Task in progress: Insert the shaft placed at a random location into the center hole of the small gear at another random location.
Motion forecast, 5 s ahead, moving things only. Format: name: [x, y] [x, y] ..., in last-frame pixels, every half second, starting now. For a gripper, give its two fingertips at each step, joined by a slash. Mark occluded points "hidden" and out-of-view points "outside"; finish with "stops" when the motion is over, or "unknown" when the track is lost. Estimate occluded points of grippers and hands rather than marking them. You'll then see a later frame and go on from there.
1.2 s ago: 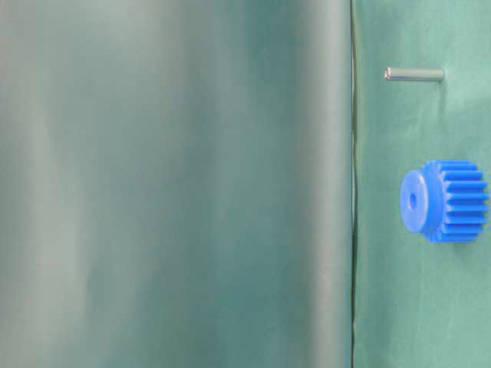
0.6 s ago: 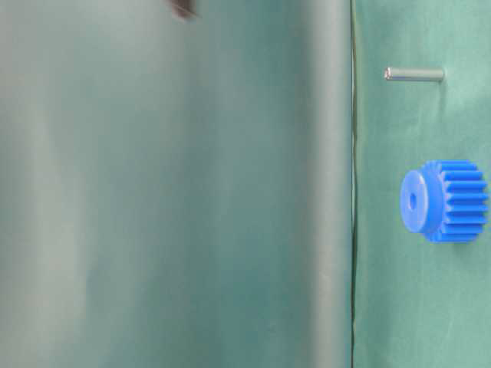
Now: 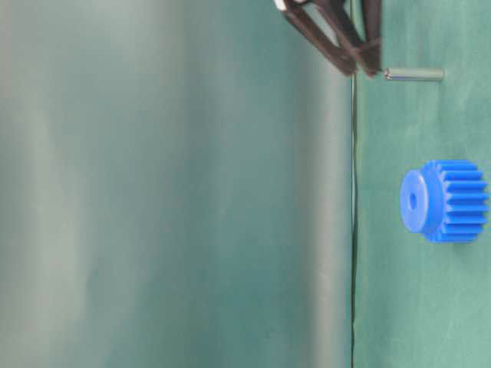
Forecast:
silver metal shaft: [414, 74] [414, 74] [414, 74] [364, 74] [342, 110] [348, 169] [355, 183] [363, 196] [374, 205] [387, 204] [373, 204]
black two-finger gripper: [373, 74]/[349, 73] [384, 80]/[367, 79] [394, 87]/[386, 86] [342, 87]/[336, 86] [320, 125]/[315, 124] [323, 186]/[318, 184] [330, 200]/[325, 198] [336, 214]/[331, 212] [346, 223]/[341, 221] [362, 224]/[356, 223] [347, 223]/[342, 222]

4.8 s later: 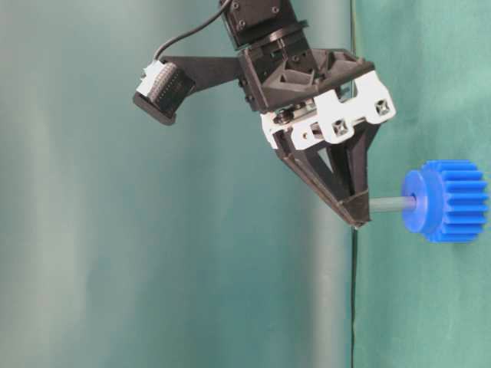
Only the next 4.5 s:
silver metal shaft: [387, 204] [352, 205] [384, 199] [414, 201] [428, 200] stops
black two-finger gripper: [362, 224]/[356, 223] [327, 222]/[322, 222] [359, 219]/[353, 218] [389, 219]/[381, 217] [407, 218]/[399, 216] [420, 222]/[390, 214] [323, 229]/[300, 217] [269, 175]/[252, 170] [229, 60]/[217, 66] [240, 34]/[226, 47]

